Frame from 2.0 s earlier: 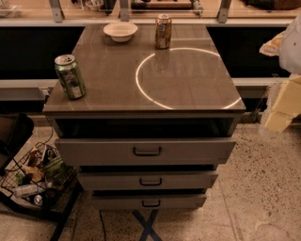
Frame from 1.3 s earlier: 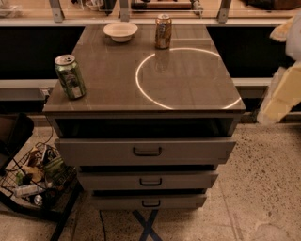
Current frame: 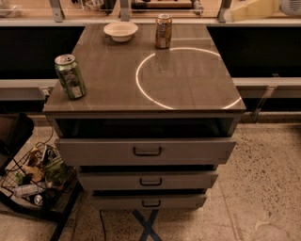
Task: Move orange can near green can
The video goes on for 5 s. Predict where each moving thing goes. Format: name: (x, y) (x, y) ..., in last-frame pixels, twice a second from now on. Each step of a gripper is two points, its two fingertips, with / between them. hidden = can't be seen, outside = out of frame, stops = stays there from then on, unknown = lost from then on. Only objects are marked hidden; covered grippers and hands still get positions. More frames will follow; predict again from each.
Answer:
robot gripper: (226, 16)/(249, 3) (226, 13)/(246, 2) (218, 16)/(233, 4) (194, 19)/(206, 10) (179, 24)/(190, 16) (170, 28)/(179, 20) (163, 32)/(172, 24) (159, 33)/(167, 24) (153, 32)/(161, 24) (147, 32)/(155, 24) (147, 30)/(154, 24)

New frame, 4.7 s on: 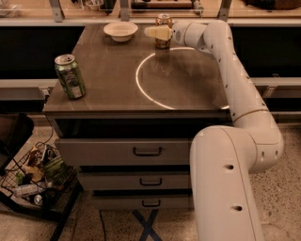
orange can: (163, 32) (159, 32) (157, 33) (156, 33) (151, 31) (151, 21) (159, 11) (172, 4) (189, 2) (166, 28) (143, 53)
robot gripper: (145, 32)/(154, 24) (149, 29)/(154, 25) (149, 29)/(153, 25) (148, 29)/(152, 25) (143, 28)/(148, 24) (141, 17)/(146, 13) (149, 7)/(154, 4) (158, 0)/(162, 0) outside outside outside

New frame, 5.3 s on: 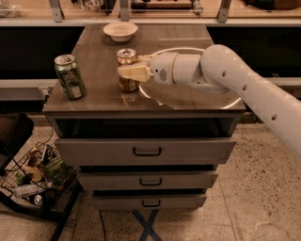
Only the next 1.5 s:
orange can: (128, 71) (124, 72) (121, 72) (121, 72)
robot gripper: (119, 72)/(126, 61) (115, 74)/(123, 62) (113, 75)/(120, 63) (113, 75)/(120, 63)

